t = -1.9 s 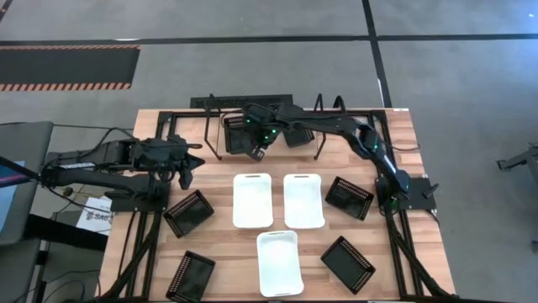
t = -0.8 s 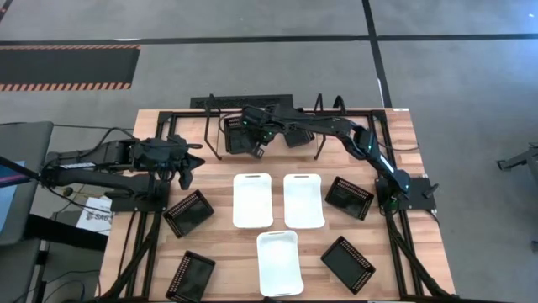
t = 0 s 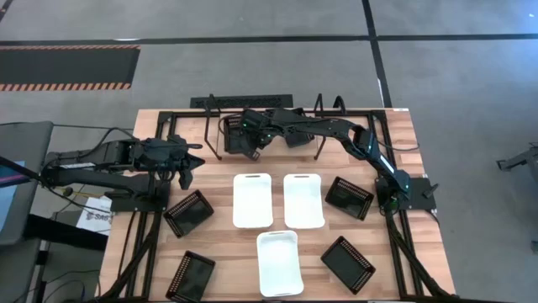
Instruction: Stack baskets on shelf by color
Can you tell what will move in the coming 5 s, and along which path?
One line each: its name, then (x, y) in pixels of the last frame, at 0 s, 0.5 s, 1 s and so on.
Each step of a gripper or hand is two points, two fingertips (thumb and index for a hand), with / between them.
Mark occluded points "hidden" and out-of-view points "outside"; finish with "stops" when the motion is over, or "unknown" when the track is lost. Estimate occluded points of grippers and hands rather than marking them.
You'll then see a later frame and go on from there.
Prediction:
robot's right gripper: (254, 143)/(254, 143) (253, 143)/(253, 143) (288, 136)/(288, 136) (292, 141)/(292, 141) (295, 139)/(295, 139) (293, 140)/(293, 140) (296, 139)/(296, 139) (301, 151)/(301, 151) (287, 141)/(287, 141) (292, 128)/(292, 128) (298, 120)/(298, 120)

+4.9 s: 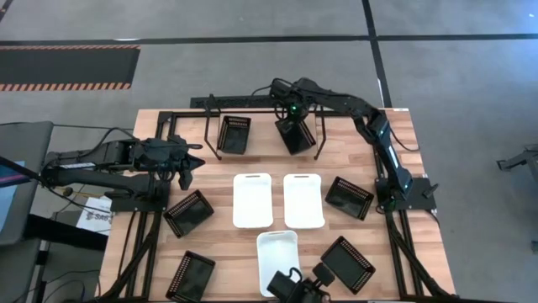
robot's right gripper: (297, 121)/(297, 121) (304, 118)/(304, 118) (276, 113)/(276, 113) (269, 133)/(269, 133) (273, 132)/(273, 132) (272, 130)/(272, 130) (272, 131)/(272, 131) (276, 127)/(276, 127) (278, 129)/(278, 129) (284, 121)/(284, 121) (274, 120)/(274, 120)

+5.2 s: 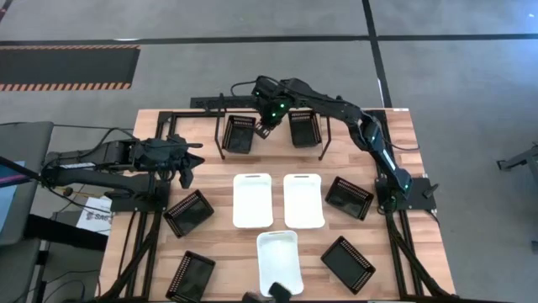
robot's left gripper: (204, 160)/(204, 160) (207, 160)/(207, 160) (230, 164)/(230, 164) (242, 159)/(241, 167) (242, 150)/(241, 158) (242, 146)/(242, 153) (240, 145)/(240, 152) (237, 147)/(237, 154) (242, 148)/(242, 150) stops
robot's right gripper: (262, 129)/(262, 129) (254, 132)/(254, 132) (288, 126)/(288, 126) (300, 143)/(300, 143) (303, 151)/(303, 151) stops

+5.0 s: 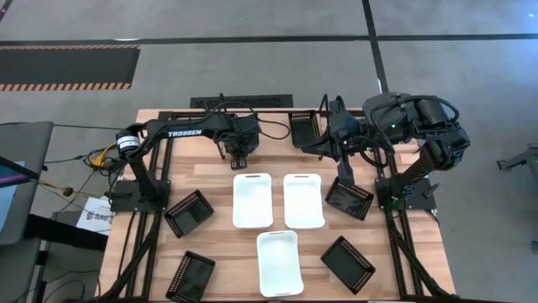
robot's left gripper: (244, 147)/(244, 153) (244, 143)/(247, 152) (236, 151)/(238, 162) (202, 138)/(207, 150) (196, 138)/(203, 149) stops
robot's right gripper: (303, 152)/(303, 152) (307, 150)/(307, 150) (319, 177)/(319, 177) (338, 178)/(338, 178) (307, 175)/(308, 174) (287, 179)/(288, 175) (294, 189)/(295, 182) (297, 186)/(298, 180) (289, 180)/(289, 173) (293, 178)/(293, 171) (295, 184)/(295, 179)

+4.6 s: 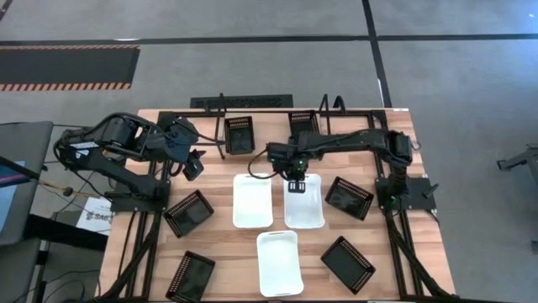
white plastic basket: (303, 201) (296, 192) (289, 184) (281, 150) (278, 144) (276, 137) (274, 134) (273, 135) (273, 135) (274, 130) (276, 131)
operator's hand: outside outside outside outside outside (294, 300)/(298, 290) (293, 299)/(296, 288) (291, 297)/(293, 285) (290, 293)/(293, 280) (293, 287)/(296, 274) (293, 290)/(296, 276)
robot's right gripper: (293, 179)/(293, 173) (296, 183)/(296, 180) (287, 161)/(287, 161) (283, 116)/(283, 115) (276, 118)/(276, 118) (274, 110)/(274, 110) (266, 109)/(266, 109) (268, 114)/(268, 114) (268, 111)/(268, 111) (272, 106)/(272, 106) (272, 109)/(272, 109)

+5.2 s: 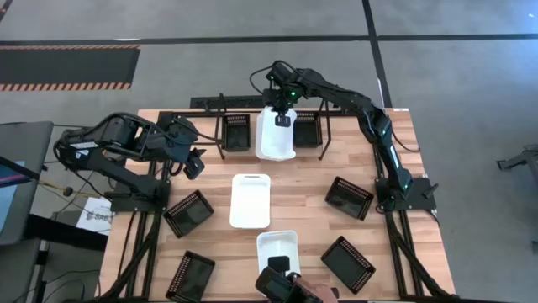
robot's left gripper: (197, 139)/(204, 149) (197, 139)/(204, 149) (197, 139)/(204, 150) (197, 139)/(204, 150) (197, 139)/(204, 150) (197, 140)/(203, 150) (195, 140)/(202, 151) (195, 140)/(202, 151) (195, 140)/(202, 150) (210, 153)/(216, 164) (247, 176)/(248, 187)
robot's right gripper: (271, 111)/(271, 111) (272, 114)/(272, 114) (273, 114)/(273, 114) (272, 114)/(272, 111) (270, 112)/(270, 110) (267, 163)/(267, 163) (275, 174)/(275, 174) (276, 163)/(276, 163) (269, 160)/(269, 160) (286, 140)/(286, 140) (302, 146)/(302, 146)

